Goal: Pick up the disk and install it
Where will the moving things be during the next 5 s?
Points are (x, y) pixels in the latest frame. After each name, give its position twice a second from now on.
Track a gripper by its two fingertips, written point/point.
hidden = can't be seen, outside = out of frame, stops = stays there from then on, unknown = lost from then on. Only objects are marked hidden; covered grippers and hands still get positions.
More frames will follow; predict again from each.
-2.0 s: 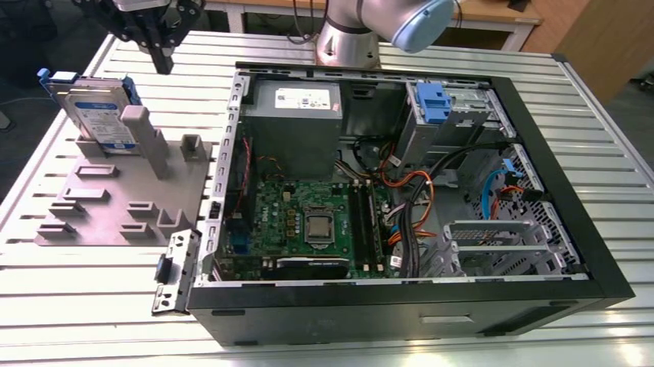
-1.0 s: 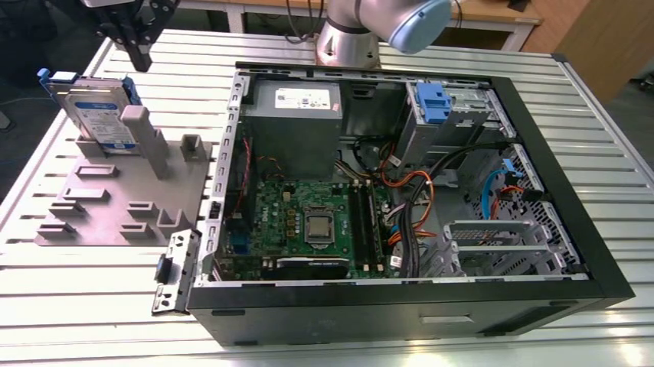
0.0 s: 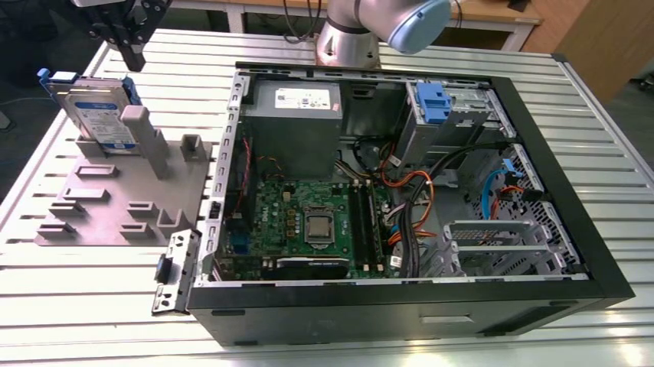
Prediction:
gripper: (141, 68)/(140, 68) (141, 68)/(140, 68) (139, 68)/(138, 68) (123, 62)/(122, 62) (108, 64)/(108, 64) (107, 64)/(107, 64) (107, 64)/(107, 64) (106, 64)/(105, 64) (94, 64)/(93, 64) (81, 61)/(80, 61) (67, 63)/(67, 63)

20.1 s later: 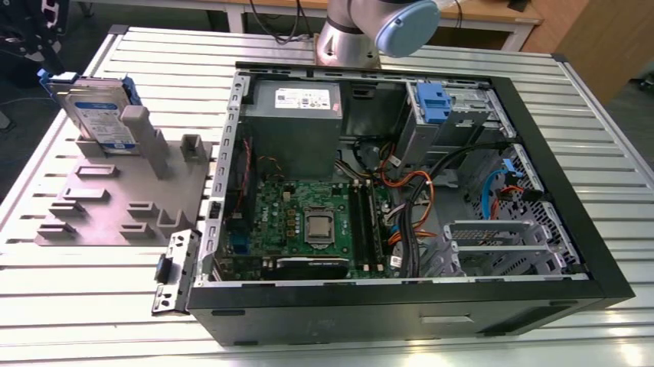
gripper: (59, 72)/(58, 72) (59, 71)/(58, 72) (59, 72)/(58, 72) (58, 73)/(58, 73) (62, 70)/(56, 76) (68, 66)/(51, 82) (71, 66)/(52, 85) (70, 68)/(52, 88) (70, 70)/(54, 90) (73, 74)/(59, 94) (76, 79)/(63, 98)

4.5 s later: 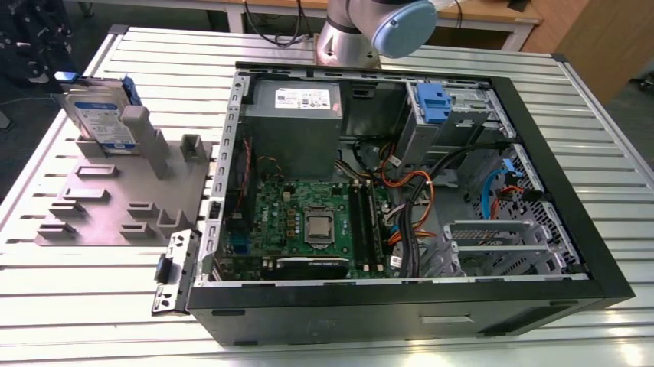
gripper: (73, 74)/(59, 94) (76, 79)/(63, 98) (77, 83)/(65, 103) (79, 86)/(66, 105) (80, 89)/(68, 109) stops

